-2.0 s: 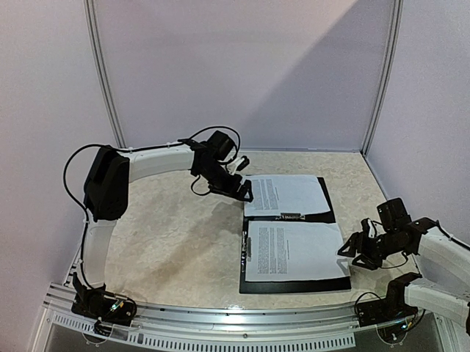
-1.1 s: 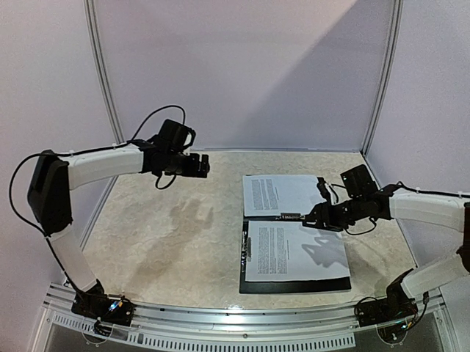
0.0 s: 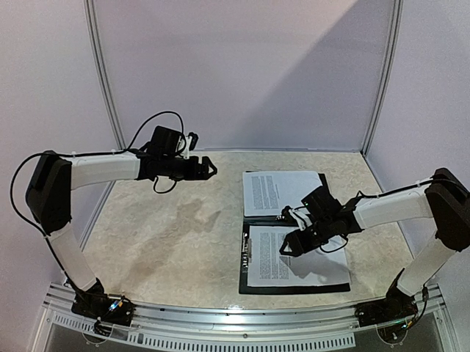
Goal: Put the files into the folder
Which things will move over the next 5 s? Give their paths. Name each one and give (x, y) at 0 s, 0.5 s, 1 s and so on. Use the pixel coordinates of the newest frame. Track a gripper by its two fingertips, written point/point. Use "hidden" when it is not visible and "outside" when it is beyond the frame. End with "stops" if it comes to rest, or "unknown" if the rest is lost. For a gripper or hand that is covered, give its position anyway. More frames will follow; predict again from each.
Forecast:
robot's left gripper: (195, 172)/(216, 171) (197, 177)/(218, 175) (201, 181)/(220, 179) (230, 203)/(247, 206) (242, 228)/(256, 233) (246, 235)/(256, 239) (243, 239)/(251, 242) (249, 234)/(255, 238) (229, 194)/(243, 196) (229, 222)/(240, 222) (233, 228)/(243, 228)
robot's right gripper: (281, 252)/(292, 248) (280, 254)/(292, 249) (277, 250)/(289, 246) (276, 238)/(288, 235) (275, 235)/(286, 233) (276, 236)/(288, 234) (277, 238)/(288, 236) (275, 237)/(287, 236) (253, 256)/(264, 257) (238, 249)/(246, 253) (236, 249)/(241, 253)

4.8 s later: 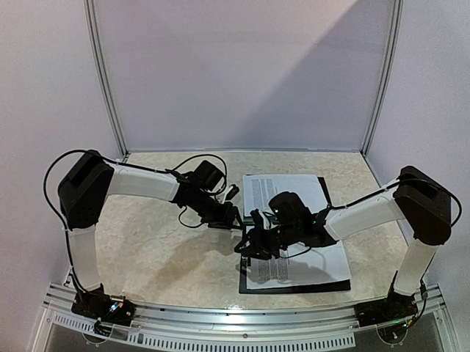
black clip folder: (289, 230) (289, 230) (289, 228) (286, 225) (283, 222) (284, 222) (286, 222) (286, 222) (286, 222) (288, 225) (293, 228)
white printed sheet: (296, 255) (296, 255) (296, 253) (294, 247) (292, 243) (294, 242) (296, 242) (296, 242) (296, 242) (299, 246) (301, 252)
white printed sheet: (284, 195) (284, 195) (284, 193) (276, 191) (269, 189) (269, 189) (269, 189) (269, 189) (269, 189) (275, 190) (285, 191)
robot's left gripper: (232, 228)/(243, 228) (233, 228)/(243, 228) (233, 229)/(243, 229) (235, 233)/(245, 233) (237, 237)/(243, 237) (241, 241)/(246, 242) (241, 242)/(249, 243) (238, 246)/(244, 246) (241, 245)/(246, 245) (245, 246)/(247, 246) (248, 245)/(249, 245)
robot's right gripper: (236, 250)/(241, 253) (238, 252)/(243, 255) (240, 254)/(242, 255) (244, 260)/(245, 260) (244, 259)/(245, 260) (244, 260)/(245, 261) (244, 261)/(245, 261) (244, 260)/(245, 261) (244, 261)/(245, 261) (245, 262)/(246, 262) (260, 277)/(261, 277)

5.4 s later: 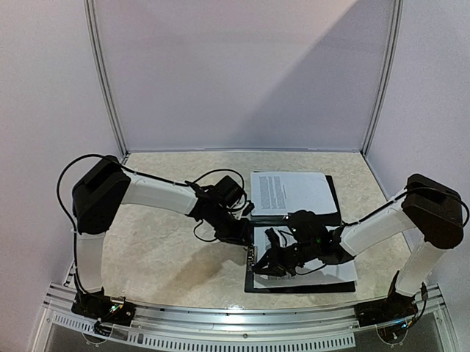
black clip folder: (297, 230) (301, 234) (296, 235) (283, 233) (277, 230) (277, 230) (280, 230) (282, 230) stops
white printed sheet: (303, 256) (304, 259) (299, 262) (288, 262) (283, 257) (283, 258) (286, 257) (289, 253) (290, 246) (291, 245) (291, 251)
white printed sheet: (292, 193) (300, 198) (296, 200) (279, 196) (267, 193) (269, 193) stops
robot's left gripper: (249, 244)/(250, 244) (253, 245)/(253, 245) (248, 248)/(248, 248) (233, 249)/(233, 249) (229, 249)/(229, 249) (228, 249)/(228, 249) (232, 249)/(232, 249) (235, 249)/(235, 249) (236, 250)/(236, 250) (235, 248)/(240, 245) (229, 245)/(244, 238)
robot's right gripper: (253, 270)/(255, 271) (263, 253)/(272, 257) (328, 245)/(347, 252) (331, 255)/(352, 260) (317, 260)/(337, 265) (311, 268)/(334, 271) (311, 272)/(339, 272) (317, 255)/(345, 254) (317, 239)/(346, 238) (320, 241)/(350, 239) (325, 254)/(352, 252)

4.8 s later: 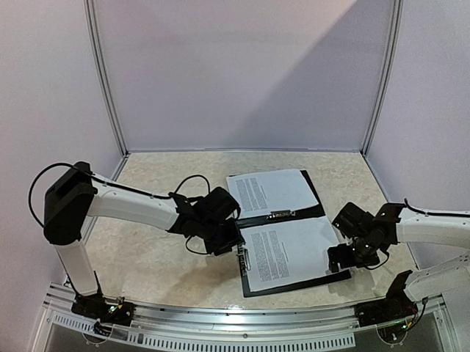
white printed sheet: (290, 252) (292, 251) (292, 251) (292, 251) (292, 251) (292, 251) (292, 251) (292, 251) (292, 246) (292, 240) (292, 240)
white printed sheet: (272, 193) (272, 193) (272, 193) (272, 193) (272, 193) (272, 193) (272, 193) (272, 193) (266, 191) (258, 190) (260, 190)
robot's left gripper: (232, 248)/(244, 242) (228, 226)/(241, 221) (229, 237)/(237, 234) (227, 238)/(234, 235) (227, 238)/(234, 235) (227, 238)/(234, 236) (228, 238)/(235, 236) (228, 239)/(235, 237) (229, 244)/(235, 242) (234, 243)/(238, 242) (237, 247)/(242, 245)
robot's right gripper: (330, 266)/(359, 261) (301, 245)/(323, 245) (246, 246)/(258, 249) (234, 249)/(241, 252) (233, 252)/(239, 255) (234, 253)/(240, 257) (235, 255)/(240, 258) (236, 258)/(240, 260) (241, 265)/(242, 265) stops

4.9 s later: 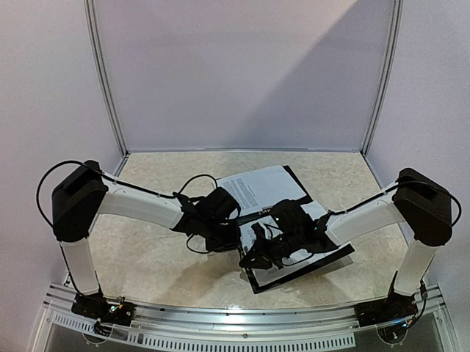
black clip folder: (278, 221) (284, 222) (289, 224) (290, 224) (292, 224) (294, 225) (296, 225) (299, 225) (303, 226) stops
white printed sheet: (292, 240) (296, 244) (301, 247) (302, 247) (304, 248) (305, 249) (307, 249) (311, 247) (311, 251) stops
white printed sheet: (258, 190) (267, 189) (275, 188) (277, 188) (279, 189) (282, 189) (284, 189) (287, 189) (292, 190) (297, 191) (297, 191)
robot's left gripper: (237, 246)/(241, 245) (244, 245)/(244, 245) (248, 244)/(248, 244) (250, 244)/(251, 244) (251, 244)/(251, 244) (254, 243)/(254, 243) (254, 243)/(254, 243) (257, 243)/(257, 243) stops
robot's right gripper: (241, 265)/(241, 265) (245, 267)/(245, 267) (254, 269)/(254, 270) (257, 272)/(258, 272) (259, 272)/(259, 272) (261, 271)/(262, 272) (262, 273)/(262, 273) (266, 270)/(266, 270) (269, 274)/(269, 274) (261, 274)/(262, 275) (259, 279)/(263, 281)

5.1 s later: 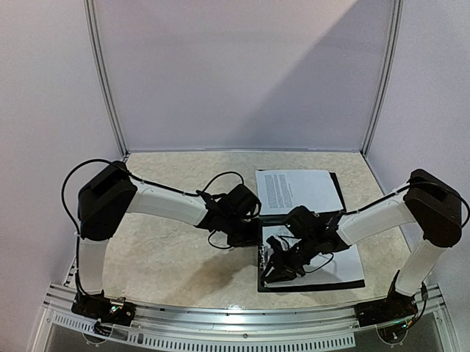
black clip folder: (305, 227) (306, 227) (306, 227) (306, 227) (304, 226) (292, 223) (279, 221) (273, 220) (270, 220) (269, 218) (267, 210)
white printed sheet: (311, 254) (310, 253) (310, 252) (310, 252) (307, 252) (285, 246) (262, 240) (250, 236) (244, 235) (243, 231) (238, 221)
robot's left gripper: (258, 242)/(258, 242) (238, 230)/(257, 230) (230, 221)/(249, 223) (225, 216)/(249, 220) (230, 223)/(253, 229) (221, 219)/(244, 221) (185, 239)/(204, 228) (197, 255)/(213, 239) (207, 260)/(222, 245) (221, 236)/(221, 236) (208, 209)/(208, 209)
robot's right gripper: (262, 280)/(266, 282) (275, 250)/(290, 255) (312, 239)/(331, 243) (344, 243)/(369, 252) (337, 247)/(358, 258) (317, 253)/(323, 263) (289, 273)/(290, 274) (270, 272)/(270, 273) (265, 269)/(265, 270) (265, 270)/(267, 278) (248, 246)/(270, 256)

